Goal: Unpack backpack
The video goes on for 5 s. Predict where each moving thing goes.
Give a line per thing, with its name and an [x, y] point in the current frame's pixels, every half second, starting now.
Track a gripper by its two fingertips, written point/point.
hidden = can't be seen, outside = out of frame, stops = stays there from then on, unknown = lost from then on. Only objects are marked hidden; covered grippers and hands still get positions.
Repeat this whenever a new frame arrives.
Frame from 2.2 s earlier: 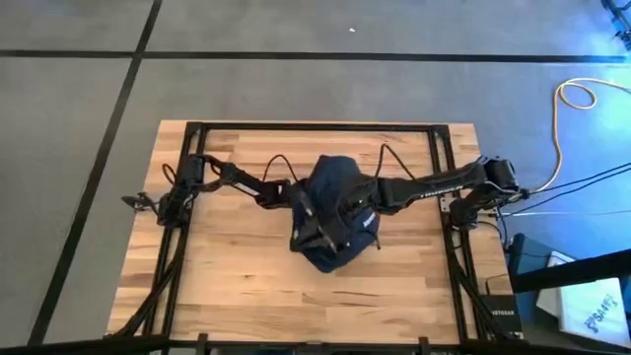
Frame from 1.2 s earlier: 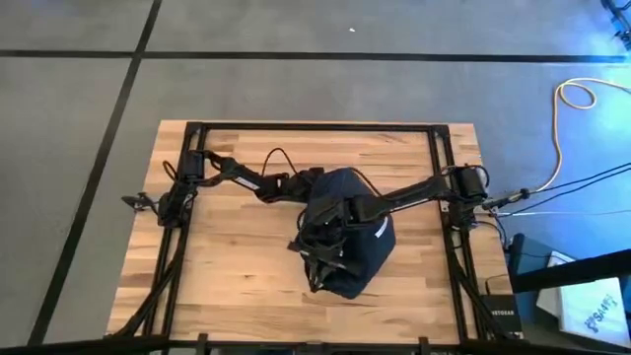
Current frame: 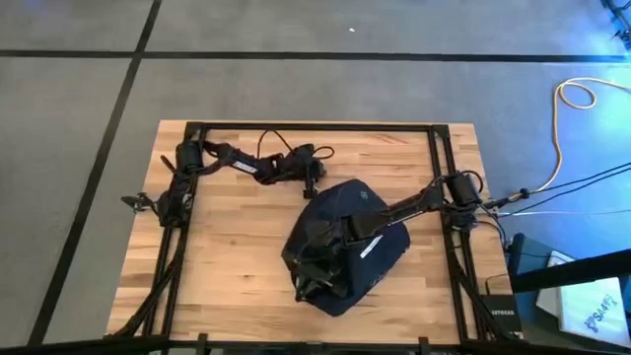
navy blue backpack: [345, 248] [338, 251] [331, 257] [329, 259] [328, 259] [328, 259] [328, 259] [328, 259] [328, 259] [324, 256] [323, 255]
left gripper: [321, 188]/[323, 183] [322, 191]/[324, 186] [322, 191]/[324, 186] [328, 190]/[330, 186] [328, 204]/[330, 199] [313, 246]/[318, 236] [319, 237]/[322, 225] [319, 236]/[322, 224] [319, 236]/[322, 223] [319, 235]/[322, 221] [326, 205]/[330, 196]
right gripper: [308, 275]/[312, 277] [300, 273]/[304, 276] [293, 269]/[300, 275] [301, 269]/[310, 279] [318, 271]/[330, 282] [347, 264]/[359, 274] [356, 224]/[363, 240] [354, 216]/[361, 230] [351, 208]/[359, 219] [346, 196]/[356, 205] [349, 194]/[358, 203]

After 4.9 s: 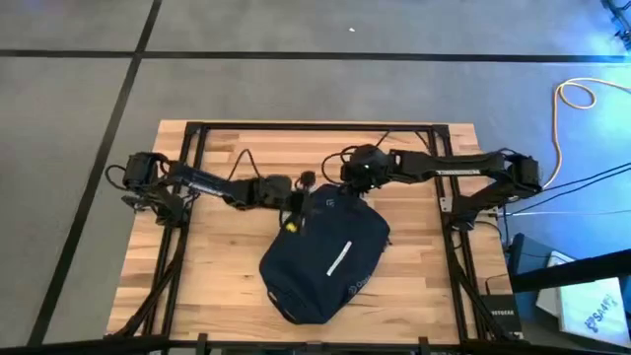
navy blue backpack: [323, 255] [323, 255] [323, 256] [323, 256] [323, 256] [323, 254] [317, 236] [312, 212] [315, 215] stops
left gripper: [324, 213]/[327, 202] [324, 202]/[333, 195] [321, 205]/[332, 200] [320, 206]/[329, 202] [320, 206]/[325, 205] [318, 207]/[322, 206] [317, 195]/[321, 194] [303, 169]/[307, 168] [305, 170]/[309, 169] [308, 170]/[312, 169] [310, 172]/[314, 171]
right gripper: [345, 191]/[355, 200] [354, 206]/[363, 213] [357, 211]/[364, 219] [359, 212]/[366, 220] [361, 212]/[367, 221] [362, 212]/[367, 221] [361, 211]/[366, 221] [355, 203]/[359, 214] [361, 198]/[363, 209] [370, 198]/[370, 209] [372, 195]/[371, 207]

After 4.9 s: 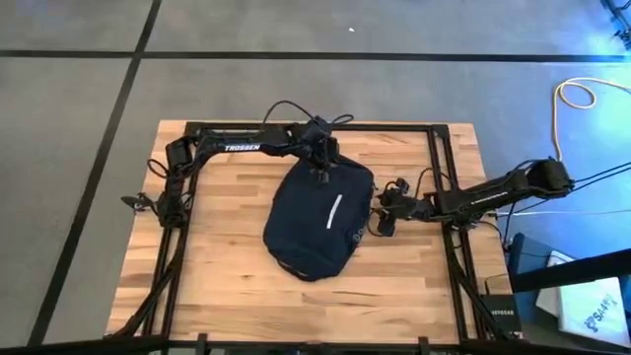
navy blue backpack: [318, 217] [318, 217] [318, 217] [318, 217] [318, 217] [318, 217] [318, 217] [318, 217] [314, 219] [307, 224] [307, 226]
left gripper: [310, 172]/[314, 171] [310, 172]/[314, 171] [310, 173]/[314, 172] [310, 173]/[314, 172] [310, 173]/[314, 172] [310, 173]/[314, 172] [310, 173]/[314, 172] [312, 175]/[316, 174] [315, 177]/[319, 176] [318, 182]/[322, 181] [319, 184]/[323, 183]
right gripper: [373, 196]/[372, 208] [370, 191]/[370, 203] [369, 191]/[369, 201] [370, 193]/[370, 199] [370, 194]/[370, 198] [370, 194]/[370, 198] [371, 197]/[371, 201] [370, 201]/[370, 204] [368, 204]/[369, 207] [366, 220]/[367, 222] [365, 222]/[366, 225]

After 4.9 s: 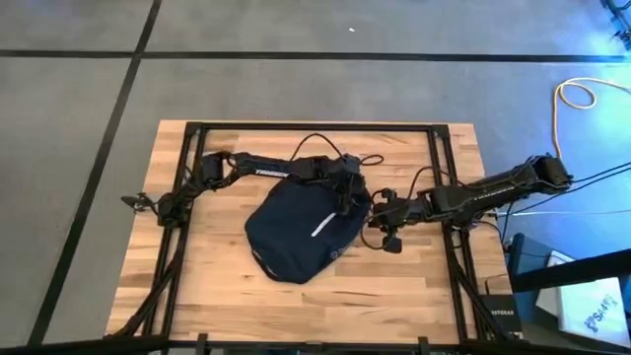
navy blue backpack: [307, 226] [309, 226] [318, 219] [326, 208] [325, 198] stops
left gripper: [319, 184]/[323, 183] [319, 184]/[323, 183] [317, 175]/[321, 174] [313, 162]/[317, 161] [308, 152]/[312, 151] [307, 149]/[311, 149] [315, 158]/[317, 151] [327, 186]/[331, 175] [341, 224]/[346, 212] [349, 248]/[356, 235] [350, 248]/[357, 236]
right gripper: [365, 222]/[366, 225] [364, 222]/[365, 225] [360, 225]/[361, 228] [356, 230]/[358, 233] [359, 244]/[361, 248] stops

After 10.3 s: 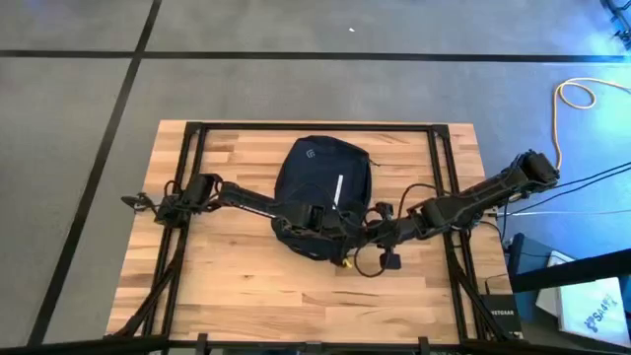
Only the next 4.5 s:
left gripper: [356, 243]/[359, 237] [354, 243]/[356, 239] [347, 248]/[349, 245] [346, 248]/[348, 246] [345, 248]/[347, 246] [342, 249]/[344, 246] [339, 249]/[341, 247] [336, 252]/[338, 249] [334, 255]/[337, 252] [333, 259]/[335, 256]
right gripper: [356, 236]/[360, 248] [359, 234]/[363, 248] [348, 235]/[353, 249] [343, 238]/[348, 251] [342, 239]/[347, 250] [342, 241]/[345, 248] [343, 242]/[346, 246] [342, 239]/[344, 243] [338, 236]/[340, 240] [334, 232]/[336, 236]

